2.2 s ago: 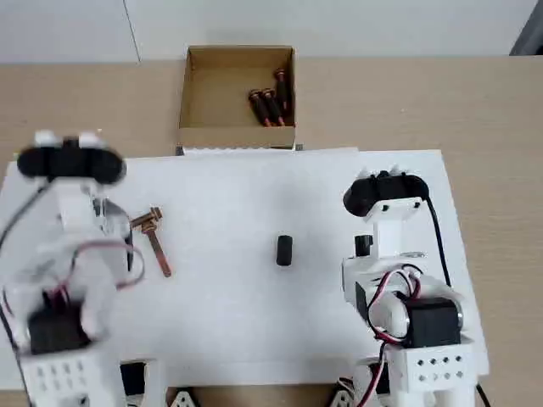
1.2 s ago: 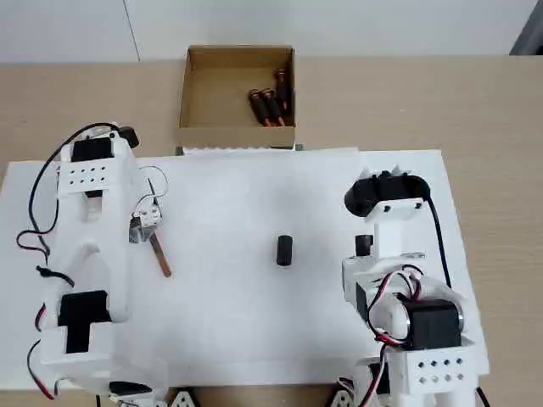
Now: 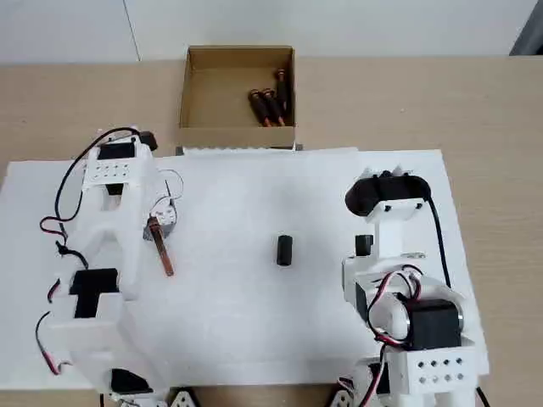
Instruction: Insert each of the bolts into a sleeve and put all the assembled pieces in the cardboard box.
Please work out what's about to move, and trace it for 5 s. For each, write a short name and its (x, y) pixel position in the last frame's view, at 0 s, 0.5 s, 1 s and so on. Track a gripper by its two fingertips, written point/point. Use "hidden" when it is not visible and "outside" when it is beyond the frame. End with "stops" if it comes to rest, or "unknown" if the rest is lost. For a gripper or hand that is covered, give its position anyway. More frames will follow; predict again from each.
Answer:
copper-colored bolt: (160, 246) (160, 247) (155, 225) (178, 215) (190, 218) (187, 217) (191, 219) (200, 216) (210, 214) (216, 212) (213, 208)
black cylindrical sleeve: (363, 248) (363, 248) (363, 248) (363, 248) (363, 241) (341, 228) (305, 227) (298, 228) (291, 229) (278, 236) (272, 239)
left gripper: (148, 235)/(162, 232) (150, 237)/(164, 234) (145, 214)/(158, 211) (169, 199)/(183, 198) (182, 201)/(196, 201) (179, 204)/(194, 203) (181, 206)/(197, 203) (187, 205)/(202, 201) (193, 203)/(208, 198) (196, 201)/(213, 196) (190, 197)/(208, 190)
right gripper: (372, 253)/(355, 254) (372, 253)/(355, 254) (372, 253)/(355, 254) (372, 253)/(355, 254) (372, 245)/(354, 247) (350, 231)/(331, 234) (314, 226)/(295, 232) (307, 226)/(288, 234) (299, 226)/(281, 236) (287, 232)/(269, 243) (280, 233)/(263, 244)

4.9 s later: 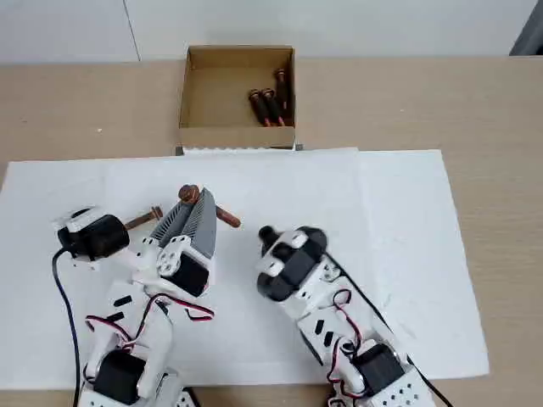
copper-colored bolt: (210, 207) (227, 215) (230, 217) (236, 224) (258, 246) (265, 248) (271, 245) (307, 235) (314, 240) (294, 175) (262, 98)
black cylindrical sleeve: (272, 239) (269, 237) (258, 242) (259, 239) hidden hidden (268, 241) (304, 231) (313, 236) (294, 173) (261, 95)
left gripper: (187, 196)/(204, 189) (204, 201)/(221, 194) (205, 202)/(223, 195) (213, 209)/(230, 204) (237, 228)/(258, 228) (231, 222)/(268, 229) (206, 207)/(235, 211) (173, 218)/(188, 219) (169, 223)/(181, 223) stops
right gripper: (281, 234)/(264, 245) (277, 229)/(260, 242) (266, 231)/(249, 245) (266, 230)/(250, 245) (266, 232)/(252, 247) (271, 232)/(256, 247) (272, 228)/(256, 244) (311, 223)/(294, 236) (321, 230)/(303, 239) (302, 171)/(284, 179) (270, 93)/(253, 102)

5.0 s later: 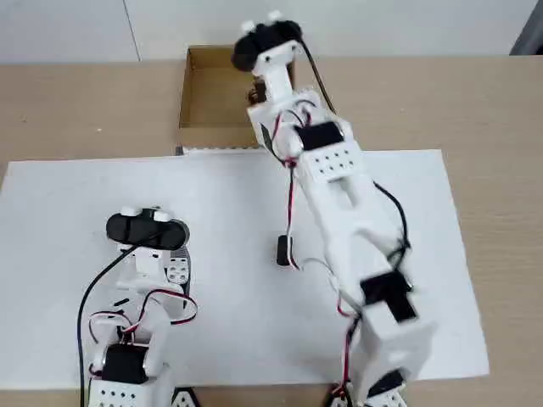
copper-colored bolt: (262, 98) (247, 91) (232, 112) (218, 123) (210, 129) stops
black cylindrical sleeve: (261, 95) (246, 89) (228, 110) (213, 122) (204, 129) stops
right gripper: (270, 93)/(253, 102) (255, 86)/(239, 97) (243, 96)/(229, 115) (253, 102)/(236, 121) (263, 115)/(243, 132) (274, 150)/(251, 159) (283, 187)/(257, 192) (287, 229)/(259, 235) (289, 242)/(264, 248) (288, 247)/(263, 254) (283, 248)/(264, 255)

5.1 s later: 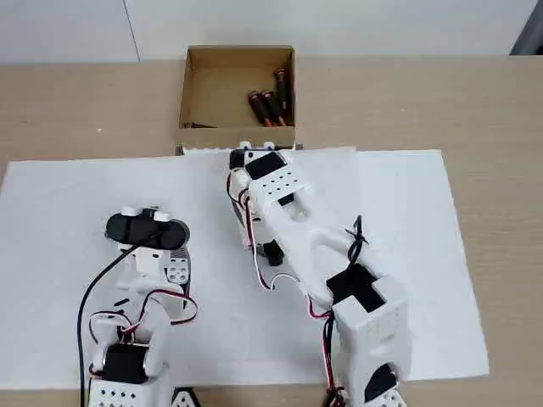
black cylindrical sleeve: (273, 252) (304, 246) (334, 239) (360, 241) (373, 249) stops
left gripper: (170, 223)/(182, 223) (158, 223)/(170, 223) (147, 223)/(159, 222) (127, 206)/(141, 206) (112, 185)/(129, 190) (119, 194)/(136, 211) (124, 204)/(136, 225) (124, 210)/(135, 229) (126, 214)/(134, 226) (129, 217)/(135, 227) (130, 212)/(136, 223)
right gripper: (282, 248)/(264, 254) (312, 244)/(294, 248) (343, 240)/(324, 241) (370, 243)/(350, 240) (382, 252)/(363, 247) stops

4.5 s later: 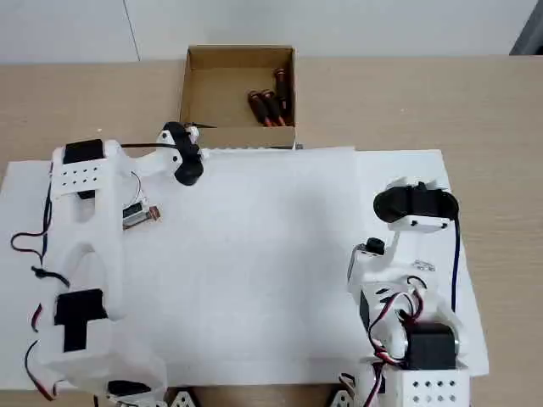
copper-colored bolt: (133, 222) (135, 217) (136, 212) (143, 209) (160, 207) (177, 206) (183, 206) (187, 208) (227, 223) (238, 229) (254, 255)
black cylindrical sleeve: (373, 250) (374, 250) (374, 249) (374, 249) (372, 249) (371, 248) (328, 249) (274, 249) (259, 254) (262, 254) hidden
left gripper: (129, 217)/(135, 227) (130, 212)/(136, 223) (132, 207)/(138, 219) (139, 202)/(146, 213) (155, 197)/(165, 204) (172, 193)/(185, 196) (173, 194)/(188, 193) (171, 198)/(187, 191) (211, 209)/(229, 203) (223, 216)/(240, 211) (238, 241)/(255, 241)
right gripper: (382, 253)/(363, 248) (382, 252)/(363, 247) (382, 252)/(364, 247) (382, 251)/(363, 247) (380, 250)/(361, 248) (379, 248)/(359, 248) (335, 243)/(315, 249) (280, 238)/(260, 249) (260, 237)/(242, 254) (261, 237)/(245, 256) (261, 239)/(245, 258)

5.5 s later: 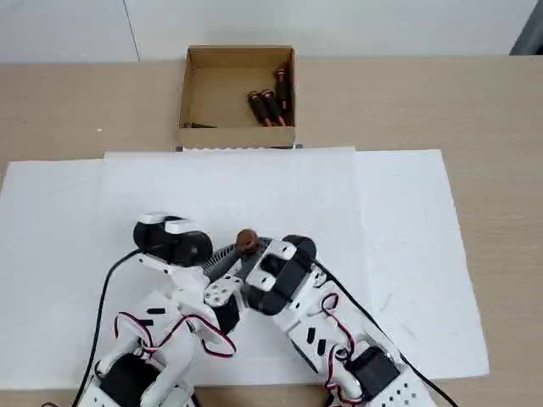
copper-colored bolt: (259, 255) (262, 259) (290, 254) hidden hidden (356, 214) (355, 170) hidden hidden hidden hidden
black cylindrical sleeve: hidden hidden hidden hidden hidden (355, 213) (354, 170) hidden hidden hidden hidden
left gripper: (242, 243)/(260, 245) (220, 220)/(261, 232) (171, 213)/(181, 213) (162, 222)/(173, 221) (153, 229)/(164, 229) (141, 232)/(153, 231) (146, 222)/(158, 220) stops
right gripper: (264, 238)/(248, 257) (267, 239)/(250, 258) (293, 242)/(275, 255) (336, 241)/(317, 249) (358, 232)/(338, 236) (361, 205)/(341, 206) (345, 153)/(326, 156) (306, 121)/(288, 128) (266, 89)/(250, 101) (264, 91)/(248, 106) (263, 93)/(245, 112)

